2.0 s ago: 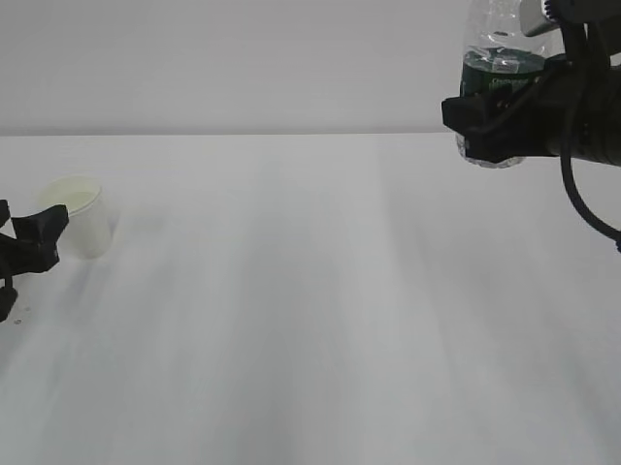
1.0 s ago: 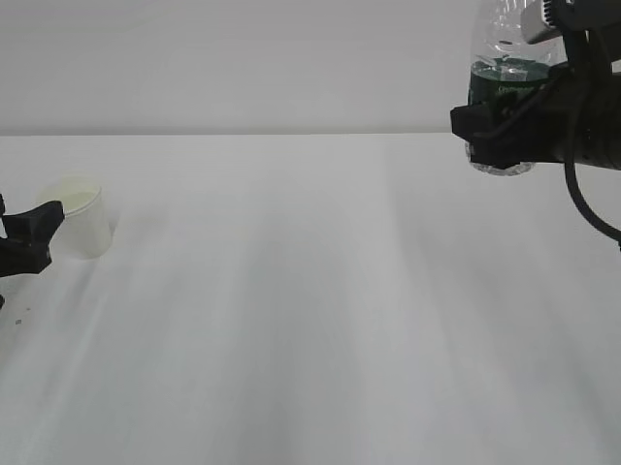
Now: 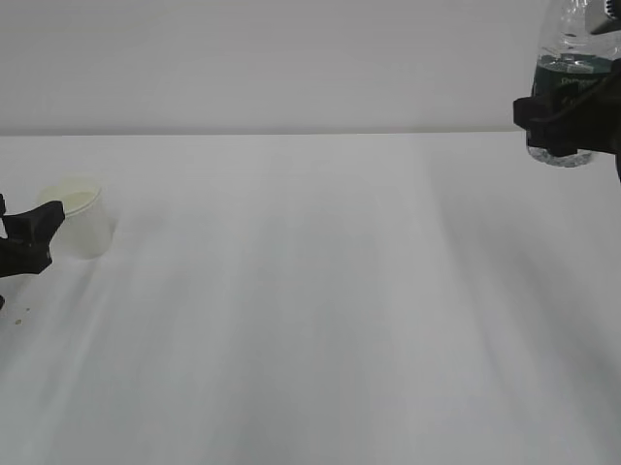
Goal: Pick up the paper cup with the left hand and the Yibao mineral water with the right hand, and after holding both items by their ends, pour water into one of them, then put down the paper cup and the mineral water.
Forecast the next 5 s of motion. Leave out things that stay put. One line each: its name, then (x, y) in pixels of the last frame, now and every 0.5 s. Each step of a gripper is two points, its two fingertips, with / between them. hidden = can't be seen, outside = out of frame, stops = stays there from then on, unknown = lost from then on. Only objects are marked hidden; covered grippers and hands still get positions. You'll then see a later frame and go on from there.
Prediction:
clear water bottle with green label: (576, 70) (599, 72) (606, 73) (606, 72) (576, 81) (589, 93) (599, 103) (600, 107) (594, 118) (584, 138) (574, 157)
robot's right gripper: (523, 114)/(564, 102) (548, 115)/(590, 104) (558, 117)/(600, 104) (557, 115)/(599, 103) (527, 132)/(566, 121) (531, 145)/(570, 137) (557, 143)/(599, 136) (553, 148)/(594, 142) (548, 155)/(589, 150) (539, 170)/(579, 166) (531, 185)/(570, 180)

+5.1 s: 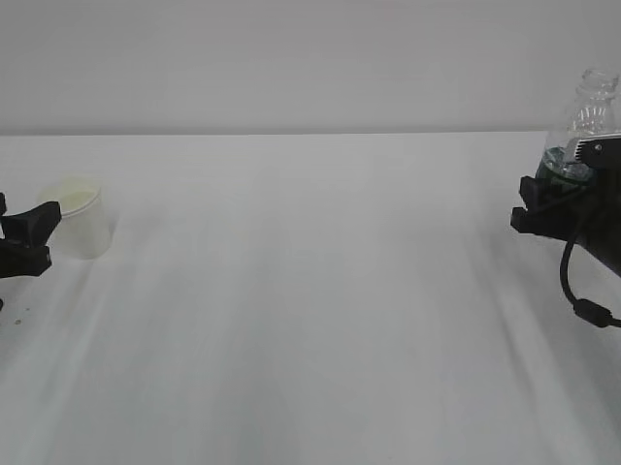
clear water bottle with green label: (572, 160) (567, 173) (564, 178) (557, 194) (555, 203) (552, 210) stops
robot's right gripper: (530, 188)/(568, 184) (525, 200)/(562, 196) (523, 202)/(560, 198) (518, 217)/(555, 213) (518, 221)/(555, 216) (515, 234)/(551, 230) (515, 236)/(551, 231) (508, 234)/(559, 228) (514, 225)/(566, 218) (523, 238)/(576, 231) (532, 246)/(587, 240)

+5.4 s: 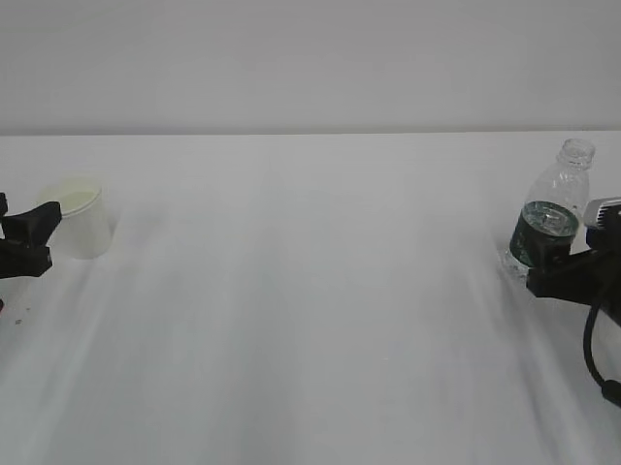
robot's left gripper: (6, 202)/(50, 208) (6, 202)/(50, 208) outside/(31, 173) outside/(9, 142) outside outside outside outside outside outside outside
robot's right gripper: (534, 244)/(589, 237) (540, 241)/(597, 234) (551, 217)/(609, 210) (562, 193)/outside (575, 172)/outside (589, 156)/outside (602, 142)/outside outside outside outside outside

